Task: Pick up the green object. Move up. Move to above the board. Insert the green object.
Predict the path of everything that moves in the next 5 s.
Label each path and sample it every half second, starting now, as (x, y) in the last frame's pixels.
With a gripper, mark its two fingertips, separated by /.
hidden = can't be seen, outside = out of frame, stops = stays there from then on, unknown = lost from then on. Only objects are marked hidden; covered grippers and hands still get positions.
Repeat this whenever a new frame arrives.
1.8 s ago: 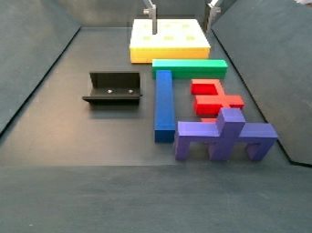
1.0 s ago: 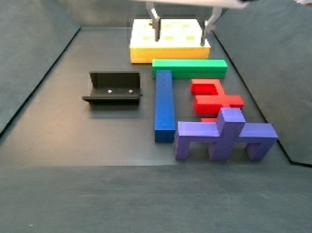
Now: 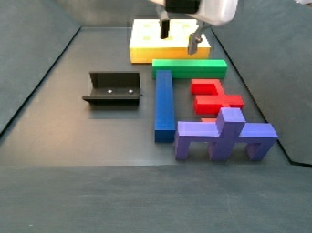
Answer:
gripper: (164, 37)/(190, 51) (170, 33)/(185, 48) (174, 39)/(180, 54) (182, 45)/(188, 61) (183, 51)/(189, 67) (185, 57)/(191, 72) (187, 60)/(192, 76) (188, 60)/(194, 76) (190, 64)/(192, 71) stops

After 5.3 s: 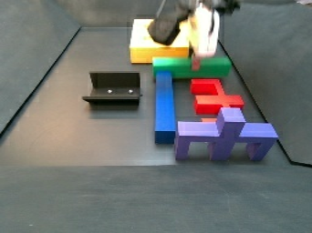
green bar: (192, 68) (196, 36) hidden hidden hidden hidden hidden hidden hidden hidden (179, 10)
gripper: (191, 62)/(193, 69) (195, 32)/(198, 38) outside outside outside outside outside outside outside outside (170, 3)/(182, 3)

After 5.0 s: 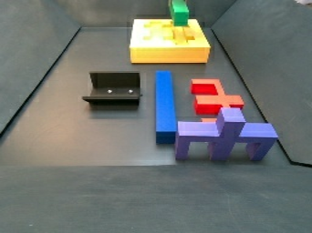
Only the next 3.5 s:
green bar: (179, 10) (180, 21) (181, 26) stops
gripper: (170, 3)/(182, 3) (171, 16)/(183, 16) (173, 22)/(184, 21) stops

